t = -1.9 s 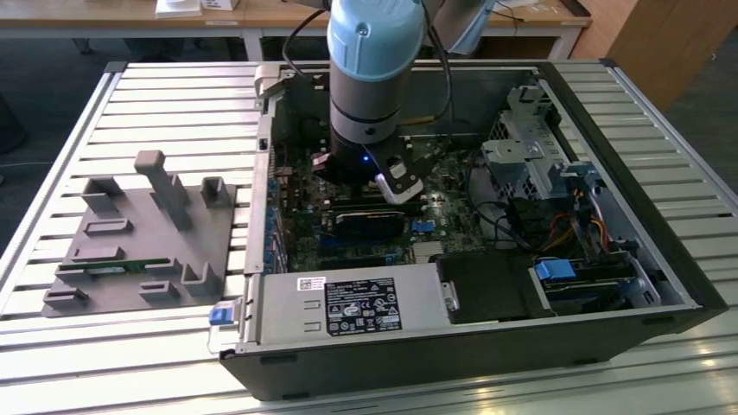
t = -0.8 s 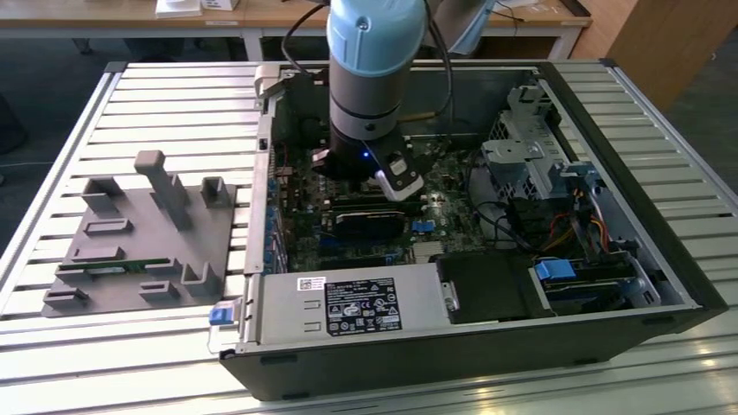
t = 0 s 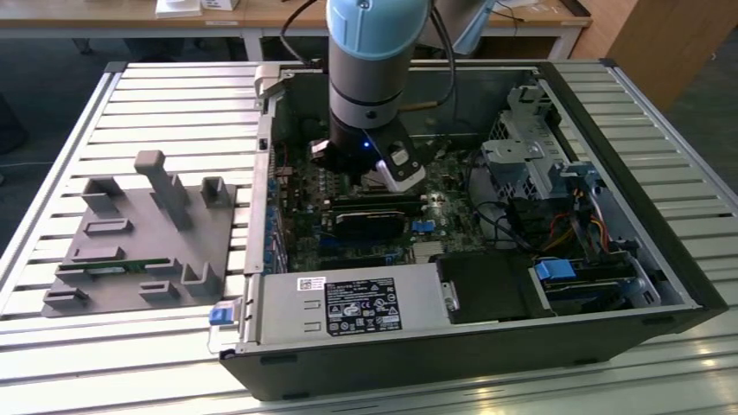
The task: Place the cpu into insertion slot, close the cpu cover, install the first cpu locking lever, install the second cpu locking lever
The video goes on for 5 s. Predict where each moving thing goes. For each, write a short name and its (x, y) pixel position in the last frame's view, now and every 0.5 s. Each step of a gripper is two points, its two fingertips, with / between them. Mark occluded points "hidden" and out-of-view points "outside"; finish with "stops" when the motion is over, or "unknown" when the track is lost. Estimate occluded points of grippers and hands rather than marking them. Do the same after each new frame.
gripper: (355, 177)/(354, 177) (355, 172)/(354, 172) (358, 171)/(357, 171) (366, 170)/(366, 170) (369, 166)/(369, 166) (370, 166)/(370, 166) (370, 167)/(370, 167) (371, 168)/(371, 168) (374, 170)/(374, 170) (374, 173)/(374, 173) (374, 177)/(374, 177)

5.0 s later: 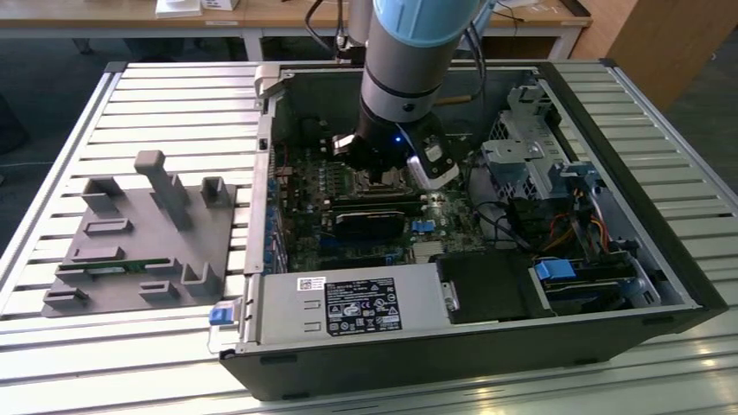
gripper: (374, 177)/(374, 177) (372, 180)/(372, 180) (367, 184)/(367, 184) (366, 188)/(365, 188) (365, 189)/(364, 189) (363, 191)/(363, 191) (362, 191)/(361, 191) (360, 191)/(360, 191) stops

